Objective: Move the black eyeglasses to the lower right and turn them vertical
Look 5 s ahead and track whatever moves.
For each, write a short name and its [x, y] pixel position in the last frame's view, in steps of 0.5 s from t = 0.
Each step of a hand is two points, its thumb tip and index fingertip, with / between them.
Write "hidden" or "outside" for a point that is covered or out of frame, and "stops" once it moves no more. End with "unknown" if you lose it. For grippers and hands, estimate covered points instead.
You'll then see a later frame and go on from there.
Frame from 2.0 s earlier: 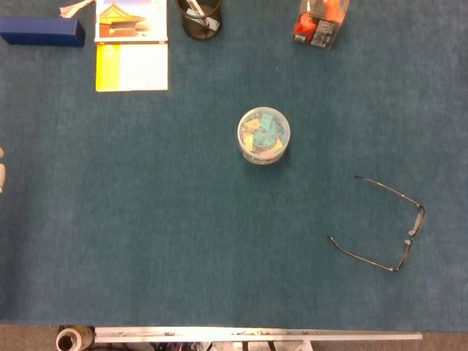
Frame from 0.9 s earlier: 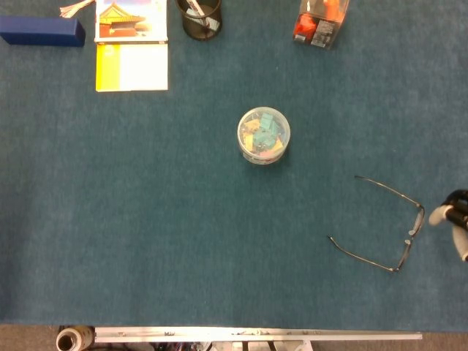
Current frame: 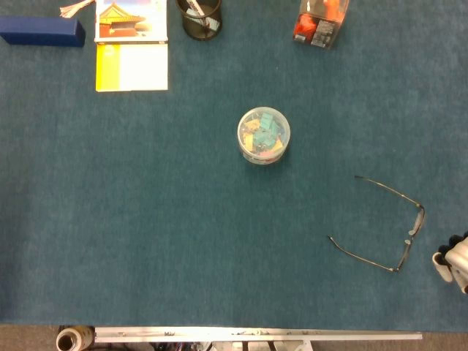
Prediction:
black eyeglasses: [390, 228] [390, 228] [390, 228] [390, 227] [386, 217] [383, 207] [382, 208] [382, 208] [382, 208] [382, 209] [389, 219]
right robot hand: [446, 274]/[448, 280] [446, 269]/[442, 276] [439, 273]/[419, 269] [424, 272]/[407, 271] [419, 268]/[394, 262] [411, 260]/[382, 249] [408, 271]/[375, 262] [408, 264]/[368, 249] [411, 243]/[372, 225] [411, 241]/[376, 226] [415, 250]/[381, 237]

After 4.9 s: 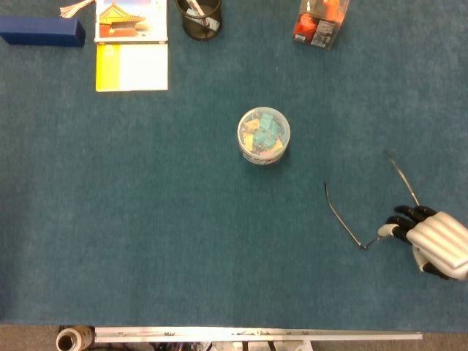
black eyeglasses: [383, 212] [412, 249] [408, 242] [409, 242] [411, 247] stops
right robot hand: [413, 247]/[379, 233] [425, 261]/[392, 251] [428, 263]/[397, 255] [425, 262]/[396, 254] [424, 261]/[396, 254] [426, 261]/[396, 253] [426, 263]/[389, 251] [408, 266]/[371, 253] [383, 271]/[350, 256] [378, 284]/[343, 267] [382, 282]/[349, 265]

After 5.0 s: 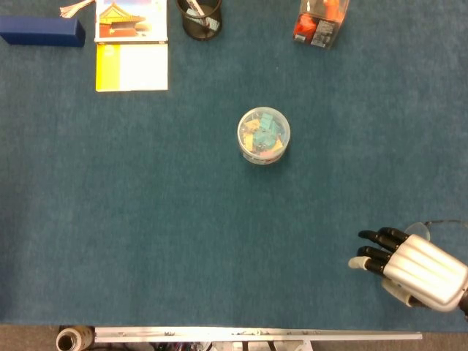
right robot hand: [382, 282]/[349, 265] [393, 270]/[362, 251] [407, 252]/[378, 231] [418, 243]/[391, 221] [421, 238]/[395, 216] [421, 236]/[395, 214] [420, 235]/[395, 214] [414, 242]/[388, 220] [417, 246]/[388, 222] [460, 230]/[431, 200] [467, 223]/[460, 189]

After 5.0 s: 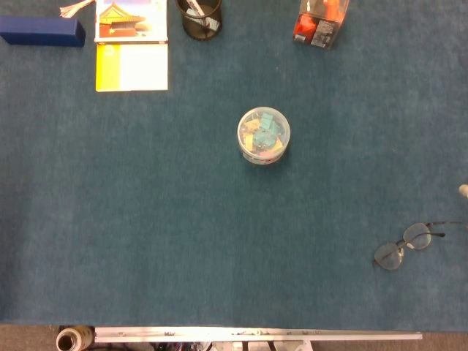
right robot hand: [467, 223]/[460, 189] [467, 230]/[460, 195] [467, 230]/[448, 198] [467, 230]/[442, 200] [456, 233]/[429, 204] [459, 233]/[434, 203] [456, 231]/[431, 200] [450, 229]/[424, 197] [450, 227]/[425, 196] [444, 228]/[419, 198] [436, 232]/[411, 204]

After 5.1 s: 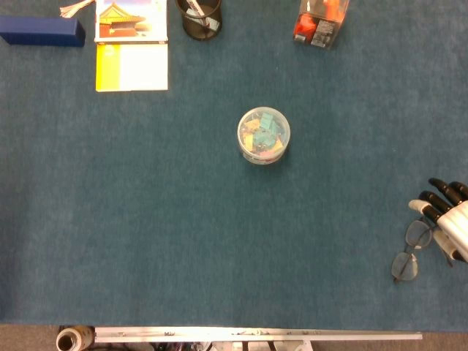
right robot hand: [434, 233]/[409, 205] [433, 238]/[407, 211] [427, 243]/[402, 216] [423, 244]/[400, 219] [422, 246]/[395, 218] [422, 247]/[389, 211] [421, 247]/[387, 210] [420, 249]/[386, 212] [436, 219]/[411, 173] [467, 197]/[459, 144] outside

